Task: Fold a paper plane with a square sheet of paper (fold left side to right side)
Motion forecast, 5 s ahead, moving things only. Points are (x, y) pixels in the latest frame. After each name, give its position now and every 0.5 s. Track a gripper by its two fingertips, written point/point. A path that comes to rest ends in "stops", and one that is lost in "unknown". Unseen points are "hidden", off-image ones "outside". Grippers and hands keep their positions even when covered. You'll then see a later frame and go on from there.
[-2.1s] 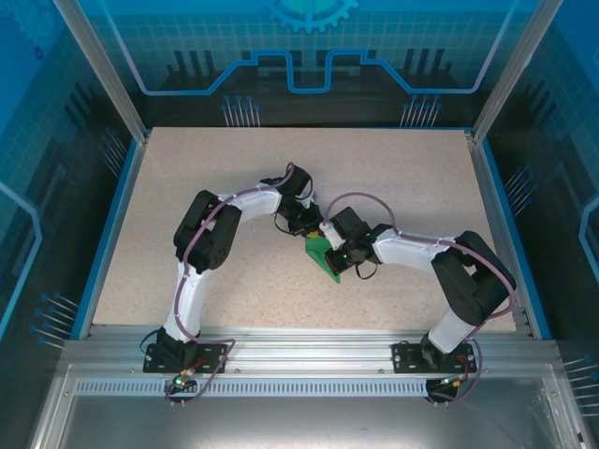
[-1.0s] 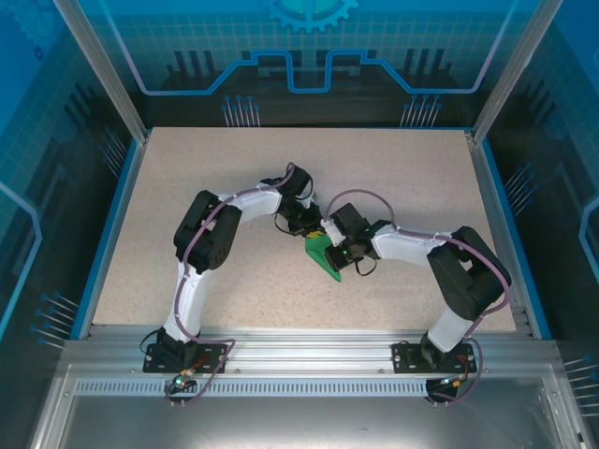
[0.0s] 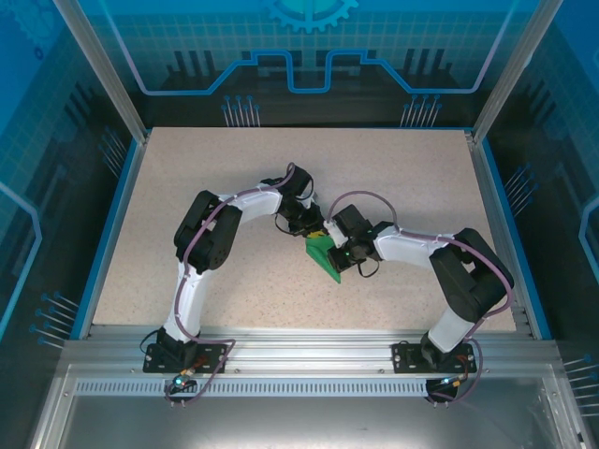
robot's left gripper: (321, 236)/(324, 235) (321, 236)/(324, 235) (321, 236)/(324, 235) (315, 234)/(321, 232) (303, 235)/(307, 233) (317, 252)/(320, 250) (314, 257)/(317, 256) stops
robot's right gripper: (333, 261)/(335, 260) (332, 259)/(333, 258) (332, 261)/(333, 260) (332, 261)/(333, 260) (330, 261)/(332, 260) (330, 261)/(331, 260) (330, 261)/(332, 260) (330, 255)/(341, 252) (319, 262)/(326, 261) (323, 274)/(329, 273) (329, 279)/(332, 278)

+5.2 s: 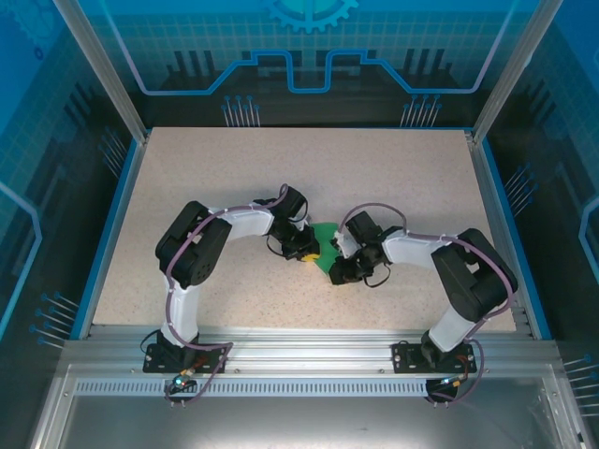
robot's left gripper: (315, 259)/(317, 258) (315, 259)/(317, 258) (315, 259)/(317, 258) (309, 251)/(315, 249) (324, 268)/(327, 267) (324, 271)/(327, 271) (325, 270)/(327, 269) (326, 267)/(329, 266) (324, 268)/(326, 267) (315, 262)/(317, 261) (294, 244)/(296, 243)
robot's right gripper: (332, 283)/(335, 282) (342, 289)/(346, 289) (333, 276)/(335, 276) stops

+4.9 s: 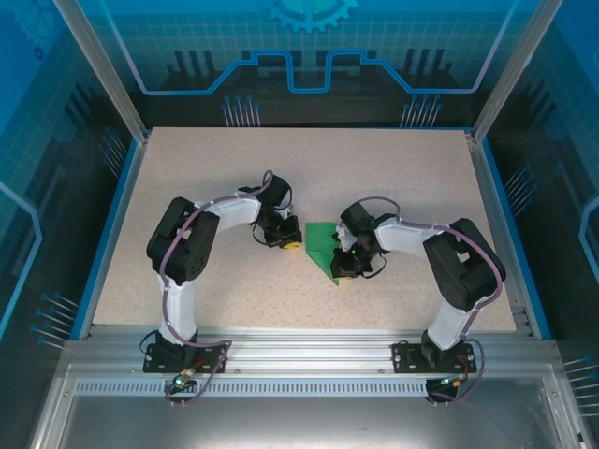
robot's left gripper: (296, 245)/(298, 245) (309, 240)/(312, 239) (316, 260)/(319, 260) (316, 261)/(318, 260) (316, 261)/(318, 260) (316, 261)/(318, 260) (317, 261)/(319, 260) (307, 231)/(319, 227) (299, 245)/(312, 239) (310, 245)/(319, 241) (311, 243)/(317, 241)
robot's right gripper: (335, 278)/(337, 278) (335, 278)/(337, 278) (335, 278)/(337, 278) (336, 275)/(338, 275) (324, 273)/(326, 273) (329, 278)/(331, 278) (344, 284)/(346, 284) (343, 263)/(357, 263) (336, 254)/(350, 253) (337, 253)/(351, 251) (329, 266)/(346, 258)

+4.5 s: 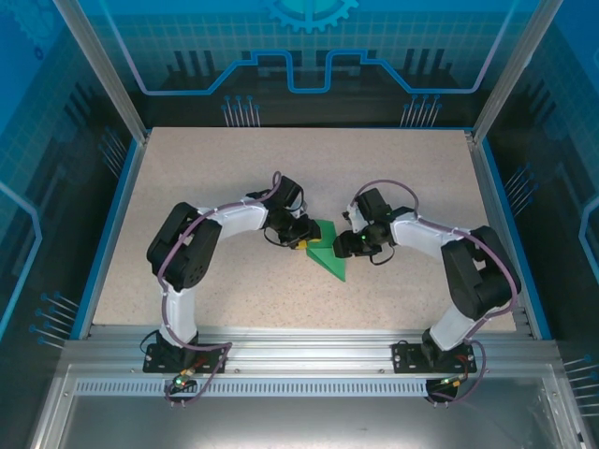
robot's left gripper: (310, 245)/(319, 241) (311, 243)/(317, 241) (314, 237)/(320, 235) (315, 237)/(321, 234) (312, 237)/(320, 233) (292, 222)/(306, 214) (305, 251)/(314, 247) (315, 250)/(322, 247) stops
robot's right gripper: (337, 253)/(351, 251) (330, 266)/(347, 257) (326, 270)/(342, 259) (326, 268)/(338, 260) (331, 266)/(336, 262) (330, 266)/(333, 264) (331, 266)/(334, 264) (331, 265)/(335, 264) (330, 266)/(336, 264) (332, 267)/(338, 265) (335, 270)/(340, 269)

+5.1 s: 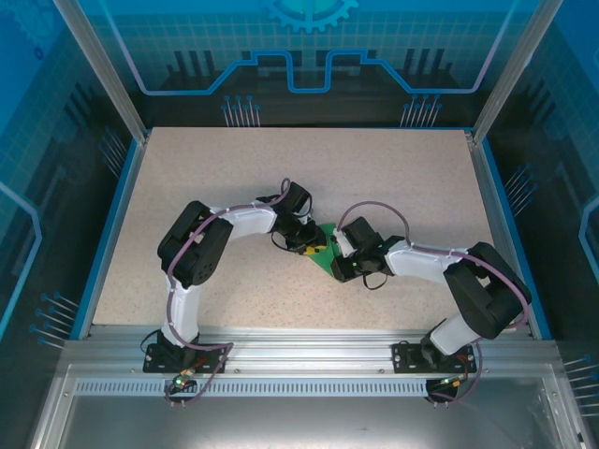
robot's right gripper: (335, 271)/(339, 269) (336, 270)/(339, 269) (334, 267)/(336, 266) (334, 269)/(334, 268) (335, 268)/(335, 268) (335, 267)/(335, 267) (332, 268)/(335, 267) (332, 250)/(340, 249) (327, 254)/(335, 252) (330, 253)/(330, 253) (332, 252)/(332, 252)

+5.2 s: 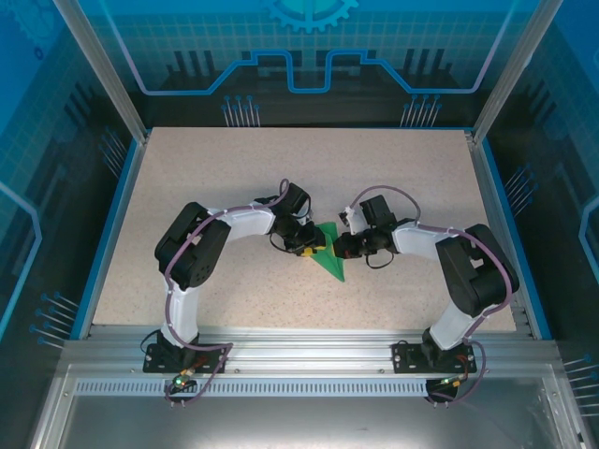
robot's left gripper: (315, 253)/(323, 249) (315, 253)/(323, 249) (315, 253)/(323, 249) (315, 253)/(323, 249) (315, 253)/(323, 249) (314, 250)/(323, 246) (327, 238)/(334, 235) (324, 243)/(331, 240) stops
robot's right gripper: (333, 251)/(333, 251) (335, 252)/(335, 252) (336, 254)/(337, 254) (336, 253)/(336, 253) (337, 254)/(337, 254) (337, 254)/(337, 254) (337, 254)/(337, 254) (336, 254)/(337, 254) (338, 243)/(343, 243) (329, 265)/(333, 265) (332, 268)/(336, 268)

